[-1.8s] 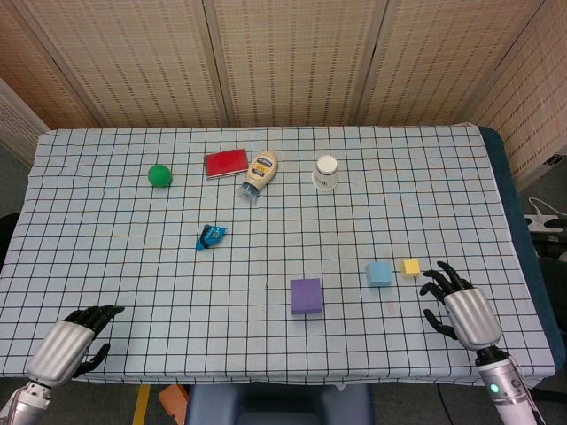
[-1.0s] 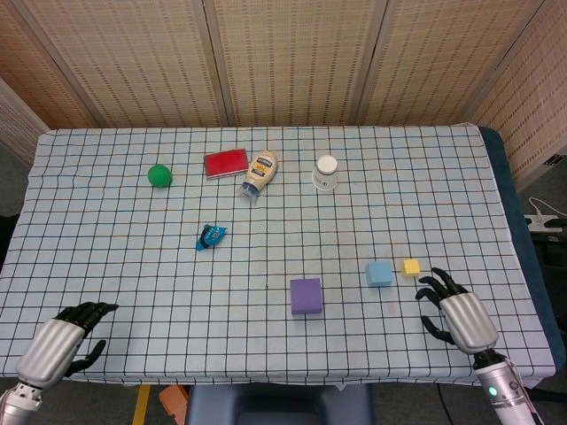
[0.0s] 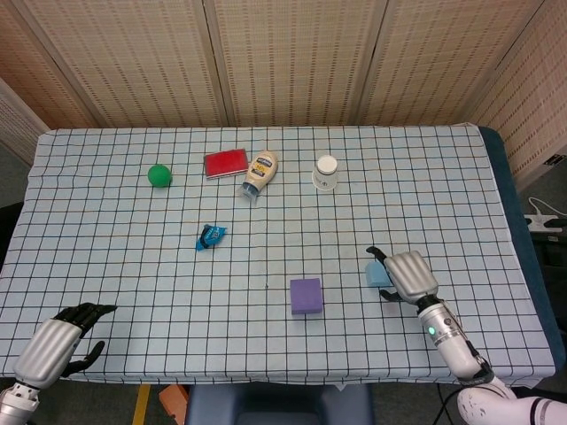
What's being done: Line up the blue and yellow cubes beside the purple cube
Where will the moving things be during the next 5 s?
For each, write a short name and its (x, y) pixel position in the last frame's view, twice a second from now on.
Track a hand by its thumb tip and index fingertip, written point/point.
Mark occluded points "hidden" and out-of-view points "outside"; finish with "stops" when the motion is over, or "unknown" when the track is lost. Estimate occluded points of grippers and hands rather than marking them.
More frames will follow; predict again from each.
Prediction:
light blue cube: (378, 274) (378, 274) (378, 274) (374, 274) (355, 283) (341, 290) (336, 295) stops
right robot hand: (381, 291)/(368, 251) (373, 288)/(364, 254) (377, 286)/(370, 257) (374, 286)/(369, 261) (356, 294)/(351, 269) (343, 302)/(337, 277) (337, 306)/(332, 282) (334, 307)/(329, 282) (334, 307)/(329, 282) (335, 309)/(323, 273) (359, 302)/(356, 291)

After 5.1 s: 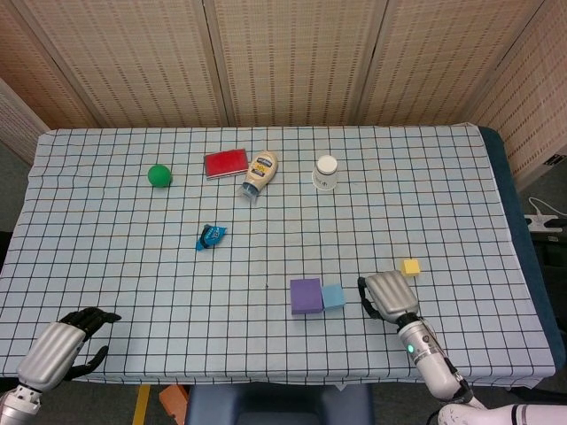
small yellow cube: (410, 267) (410, 267) (410, 267) (410, 267) (410, 267) hidden (410, 267) (409, 267) (410, 270) (404, 278) (379, 288)
right robot hand: (364, 301)/(362, 295) (361, 309)/(356, 306) (353, 312)/(346, 305) (352, 312)/(344, 305) (359, 306)/(349, 294) (384, 290)/(373, 261) (404, 281)/(395, 253) (411, 281)/(405, 254) (412, 282)/(407, 260) (404, 287)/(401, 269) (380, 297)/(376, 279)

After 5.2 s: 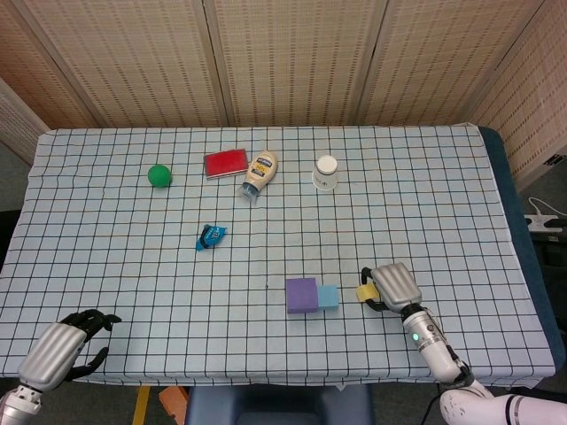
small yellow cube: (366, 292) (347, 295) stops
right robot hand: (368, 301)/(363, 283) (347, 304)/(343, 286) (343, 302)/(339, 284) (344, 302)/(339, 284) (347, 296)/(341, 278) (350, 298)/(343, 280) (350, 301)/(344, 285) (350, 300)/(343, 280) (359, 297)/(351, 277) (363, 298)/(357, 285) (361, 300)/(357, 297)

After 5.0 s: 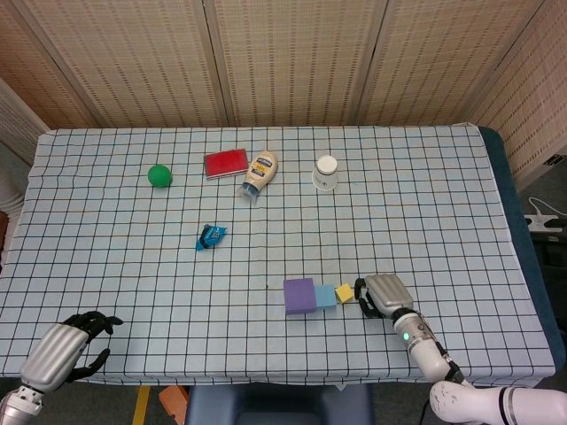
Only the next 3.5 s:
right robot hand: (361, 300)/(357, 297) (363, 297)/(361, 295) (360, 298)/(353, 296) (358, 298)/(352, 295) (356, 299)/(350, 296) (356, 299)/(350, 296) (373, 297)/(365, 291) (403, 300)/(398, 285)

